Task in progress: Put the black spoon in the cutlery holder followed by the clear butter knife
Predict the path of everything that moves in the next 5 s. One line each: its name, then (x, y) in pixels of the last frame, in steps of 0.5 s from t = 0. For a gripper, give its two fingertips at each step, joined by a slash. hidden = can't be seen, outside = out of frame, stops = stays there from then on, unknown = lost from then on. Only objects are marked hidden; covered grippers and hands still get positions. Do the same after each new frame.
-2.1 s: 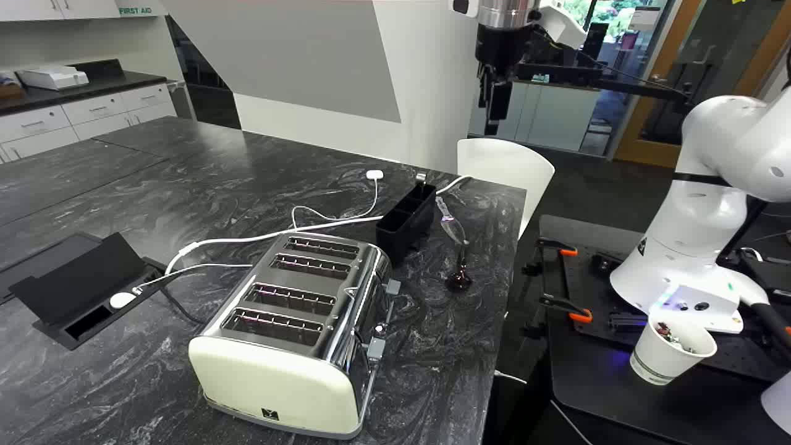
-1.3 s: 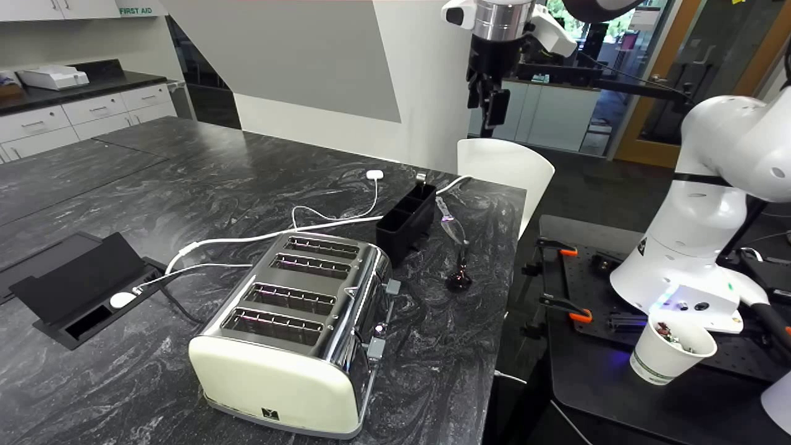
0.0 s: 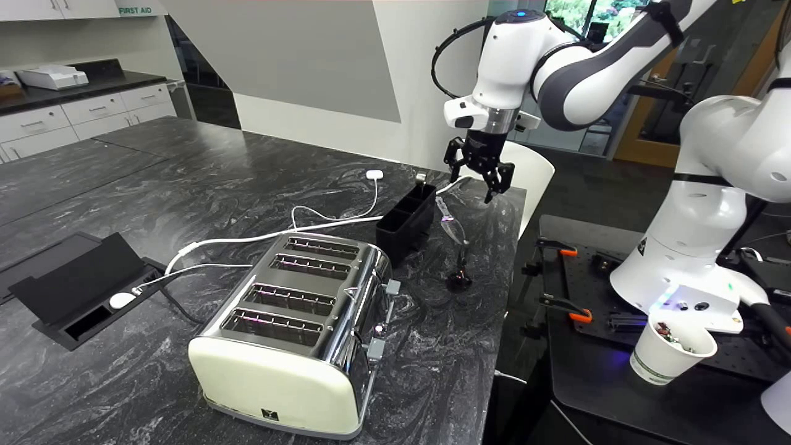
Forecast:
black spoon: (461, 268) (461, 268) (461, 268) (461, 268) (461, 268) (462, 268) (459, 268) (444, 246) (437, 201) (432, 176) (424, 159)
gripper: (453, 182)/(485, 200) (450, 208)/(485, 223) (454, 241)/(489, 252) (454, 252)/(489, 262) (455, 261)/(480, 268) (462, 266)/(467, 267) (458, 270)/(463, 272) (442, 247)/(447, 250) (432, 201)/(437, 205) (436, 189)/(441, 192) (423, 151)/(429, 154)

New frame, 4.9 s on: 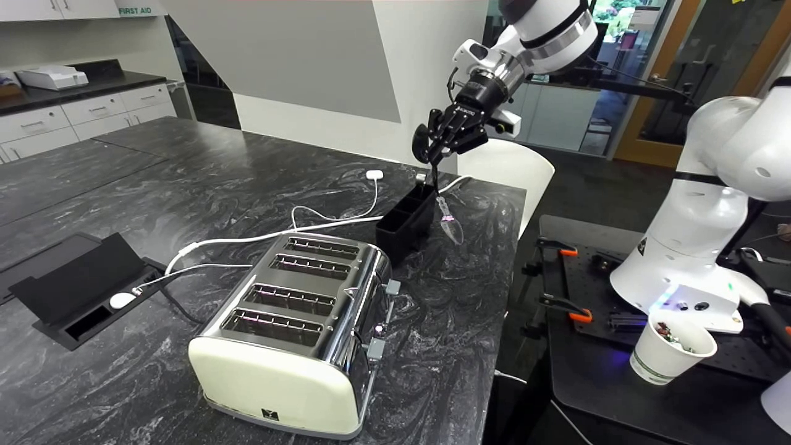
black spoon: (429, 159) (412, 157) (396, 157) (388, 171) (384, 182) (382, 194) (377, 208) (373, 222) (372, 231) stops
gripper: (426, 160)/(431, 164) (412, 146)/(417, 150) (392, 158)/(396, 162) (384, 173)/(388, 176) (385, 187)/(388, 189) (384, 197)/(387, 200) (381, 207)/(384, 209) (375, 204)/(385, 214) (384, 165)/(402, 184) (424, 164)/(448, 184) (451, 176)/(475, 195)

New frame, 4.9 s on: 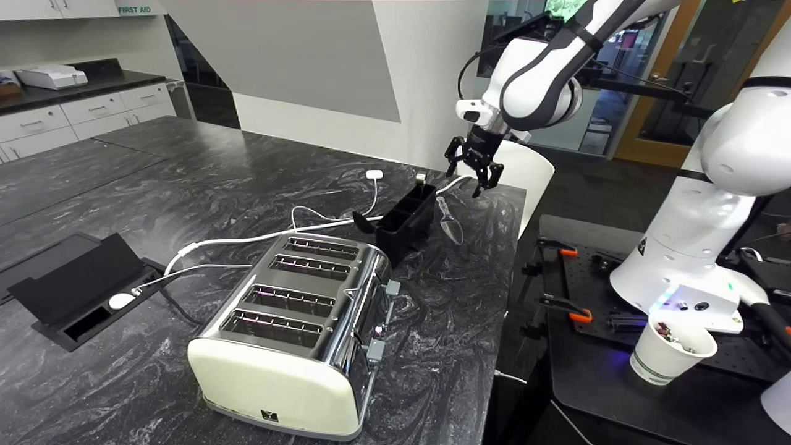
gripper: (449, 176)/(474, 195) (454, 177)/(480, 194) (462, 172)/(490, 183) (449, 185)/(478, 193) (443, 190)/(470, 198) (437, 192)/(464, 201) (434, 194)/(459, 203) (432, 200)/(458, 208) (435, 208)/(456, 214) (440, 209)/(448, 211) (450, 197)/(458, 199)

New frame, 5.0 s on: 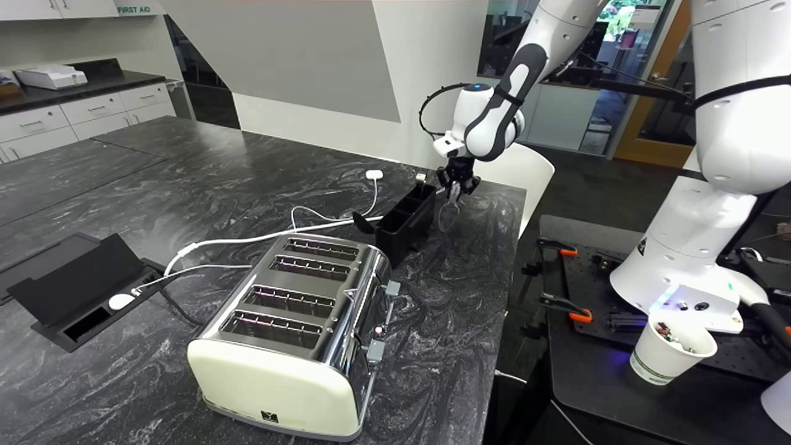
clear butter knife: (450, 208) (470, 190) (476, 176) (471, 162) (443, 152) (425, 164) (428, 161) (425, 144) (408, 147) (402, 159) (399, 169)
gripper: (450, 197)/(458, 199) (467, 179)/(476, 181) (479, 173)/(489, 176) (474, 162)/(484, 166) (443, 160)/(453, 166) (425, 183)/(434, 189) (427, 181)/(437, 186) (422, 167)/(430, 172) (405, 171)/(412, 175) (402, 180)/(408, 185) (402, 190)/(407, 194)

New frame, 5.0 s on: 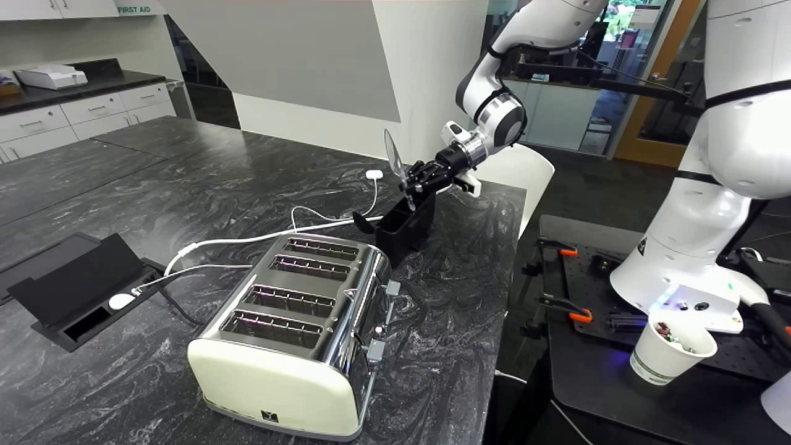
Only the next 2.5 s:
clear butter knife: (399, 169) (402, 188) (404, 204) (404, 207) stops
gripper: (402, 190)/(407, 194) (399, 195)/(405, 199) (393, 187)/(404, 197) (395, 173)/(415, 188) (420, 169)/(447, 183) (426, 145)/(452, 164)

